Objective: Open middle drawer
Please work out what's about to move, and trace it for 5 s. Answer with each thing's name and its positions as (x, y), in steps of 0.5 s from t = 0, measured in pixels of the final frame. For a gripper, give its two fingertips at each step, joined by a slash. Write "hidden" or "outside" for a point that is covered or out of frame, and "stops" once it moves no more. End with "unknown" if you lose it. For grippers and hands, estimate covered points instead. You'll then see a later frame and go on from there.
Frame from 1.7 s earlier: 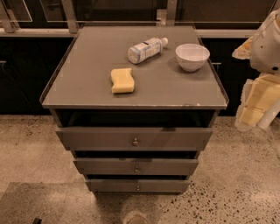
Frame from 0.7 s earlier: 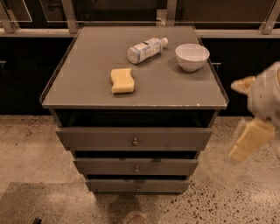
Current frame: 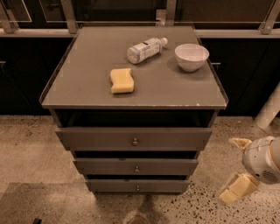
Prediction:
robot gripper: (229, 140)/(220, 202) (222, 152)/(216, 187) (218, 158)/(215, 175) (215, 159)/(213, 165) (209, 154)/(209, 158) (202, 154)/(202, 158) (191, 162)/(191, 165) (185, 167)/(185, 170) (183, 168)/(183, 170) (180, 168)/(180, 171) (178, 167)/(178, 170)

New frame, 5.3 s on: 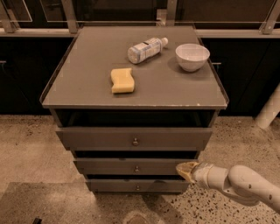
grey drawer with metal knob: (136, 165) (136, 165) (136, 165) (136, 165) (136, 165) (136, 165) (136, 167) (136, 170) (135, 173) stops
robot gripper: (176, 166)/(176, 169) (175, 163)/(175, 165) (175, 158)/(175, 161) (175, 154)/(175, 156) (174, 153)/(174, 155) (173, 154)/(173, 157) (171, 157)/(171, 159) (175, 163)/(175, 165) (179, 173)/(179, 175) (182, 177)/(182, 179) (180, 171)/(181, 174)

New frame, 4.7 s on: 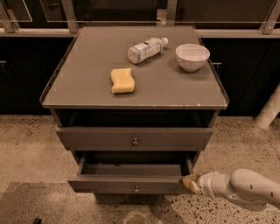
grey drawer with metal knob: (135, 174) (135, 174) (135, 174) (135, 174) (135, 175) (135, 178) (135, 180) (135, 182) stops
robot gripper: (182, 179)/(183, 181) (179, 168)/(180, 170) (175, 168)/(175, 170) (174, 171)/(175, 173) (175, 174)/(176, 177) (177, 178)/(178, 181) (180, 185)/(180, 187) (183, 190)/(183, 193) (189, 191)/(190, 194) (195, 188)/(194, 196) (199, 183)/(194, 204)

